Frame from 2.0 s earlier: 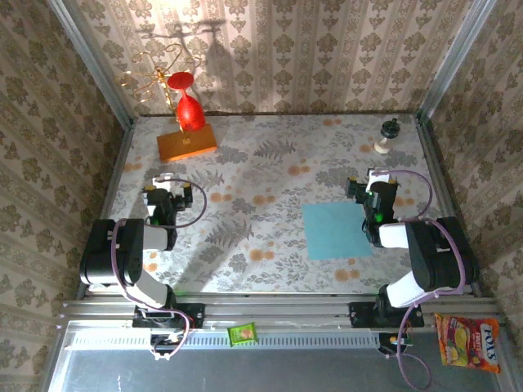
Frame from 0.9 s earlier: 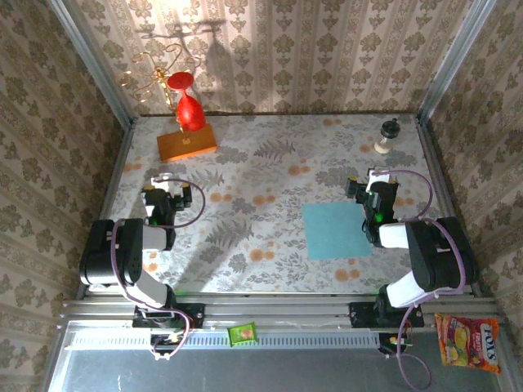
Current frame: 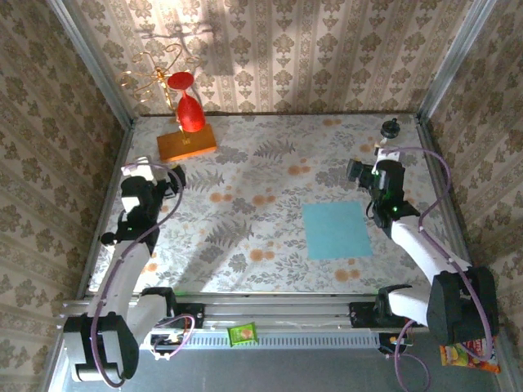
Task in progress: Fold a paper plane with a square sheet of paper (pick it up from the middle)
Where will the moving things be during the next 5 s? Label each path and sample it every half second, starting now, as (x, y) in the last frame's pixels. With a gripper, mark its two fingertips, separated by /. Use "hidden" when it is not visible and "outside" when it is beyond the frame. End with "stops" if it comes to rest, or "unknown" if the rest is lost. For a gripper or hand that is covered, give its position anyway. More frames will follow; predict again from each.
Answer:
light blue paper sheet: (336, 230) (336, 230) (332, 228) (310, 217) (290, 211) (287, 210) (275, 212) (261, 216) stops
robot's left gripper: (146, 175)/(175, 167) (178, 181)/(201, 172) (219, 193)/(241, 187) (217, 193)/(239, 185) (221, 195)/(244, 187) (233, 198)/(256, 191) (231, 199)/(254, 192) (234, 199)/(262, 203) (250, 210)/(276, 216) (254, 209)/(278, 216) (254, 210)/(277, 216)
robot's right gripper: (359, 160)/(389, 165) (335, 197)/(351, 202) (312, 224)/(322, 227) (282, 206)/(292, 211) (282, 182)/(291, 189) (301, 194)/(313, 199) (279, 200)/(292, 207) (298, 180)/(319, 194) (313, 183)/(335, 195) (313, 188)/(335, 201) (313, 188)/(335, 200)

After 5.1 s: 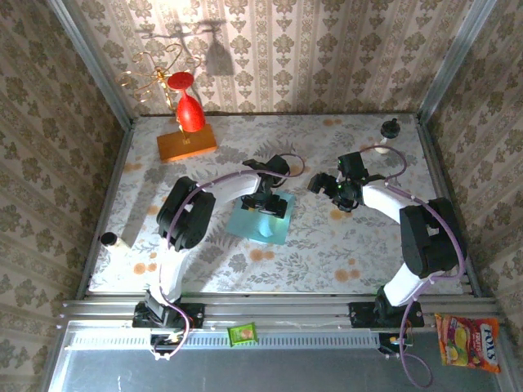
light blue paper sheet: (261, 215) (261, 215) (261, 216) (261, 216) (261, 215) (258, 212) (251, 203) (275, 203) (276, 213) stops
robot's left gripper: (254, 209)/(277, 215) (254, 209)/(278, 215) (248, 210)/(274, 216) (248, 215)/(272, 222) (248, 215)/(268, 221) (249, 215)/(264, 219) (241, 203)/(247, 203) (274, 205)/(279, 203) (266, 216)/(272, 214) stops
robot's right gripper: (313, 188)/(335, 200) (313, 188)/(335, 200) (314, 188)/(335, 201) (314, 188)/(335, 201) (314, 188)/(335, 201) (314, 188)/(335, 201) (310, 186)/(330, 199) (305, 187)/(319, 198) (294, 210)/(298, 212) (288, 213)/(288, 213) (284, 217)/(285, 218)

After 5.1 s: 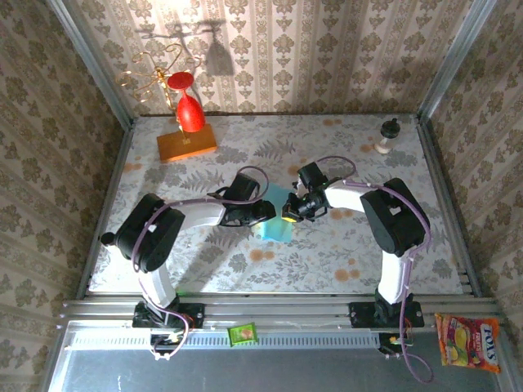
robot's left gripper: (264, 218)/(273, 214) (256, 214)/(273, 211) (252, 215)/(268, 212) (251, 215)/(262, 213) (251, 215)/(262, 214) stops
robot's right gripper: (284, 217)/(285, 217) (282, 217)/(283, 218) (280, 212)/(283, 214) (286, 203)/(290, 205) stops

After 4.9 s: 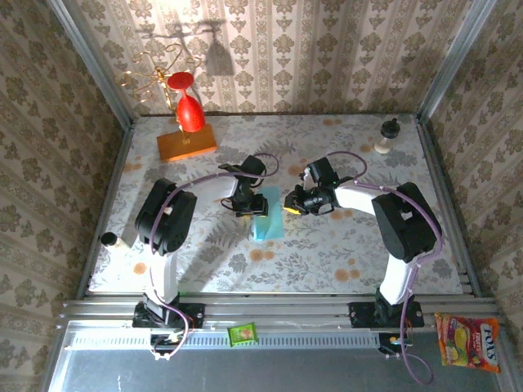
robot's left gripper: (250, 218)/(263, 217) (250, 218)/(263, 217) (250, 218)/(263, 218) (246, 206)/(260, 204) (269, 208)/(273, 207) (270, 214)/(272, 213) (265, 216)/(267, 215) (240, 213)/(241, 212) (268, 209)/(270, 208) (242, 203)/(243, 202) (267, 200)/(268, 200)
robot's right gripper: (285, 206)/(288, 208) (280, 213)/(282, 214) stops

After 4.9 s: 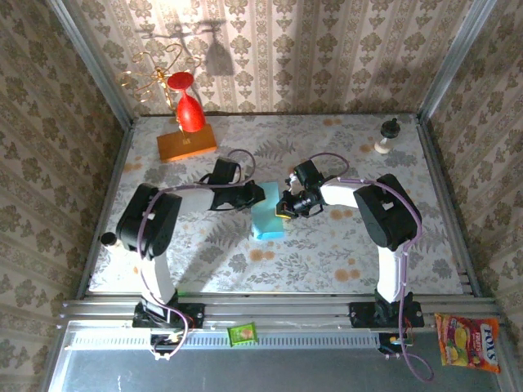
robot's left gripper: (264, 198)/(265, 197) (250, 198)/(251, 196) (260, 187)/(261, 186) (260, 196)/(261, 195) (245, 187)/(246, 186) (265, 185)/(266, 185) (266, 216)/(268, 216) (261, 222)/(262, 221) (251, 215)/(252, 214) (261, 228)/(262, 227) (252, 224)/(252, 223)

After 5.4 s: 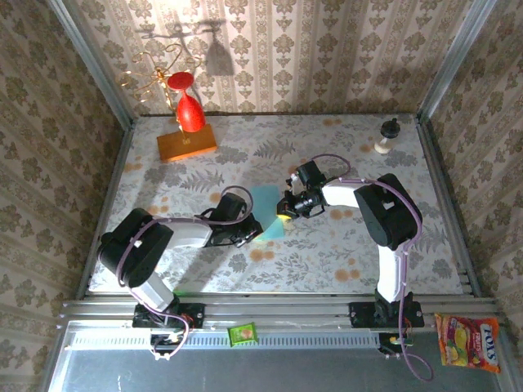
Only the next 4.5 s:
robot's left gripper: (261, 232)/(262, 232) (243, 230)/(244, 230) (261, 234)/(261, 234) (245, 231)/(248, 229) (259, 201)/(263, 197) (266, 204)/(270, 201) stops
robot's right gripper: (280, 216)/(281, 217) (280, 216)/(281, 217) (280, 216)/(281, 216) (281, 215)/(284, 215) (288, 203)/(296, 207) (300, 218)/(309, 223) (297, 233)/(304, 237) (292, 231)/(299, 234) (291, 235)/(297, 237) (288, 232)/(292, 234)

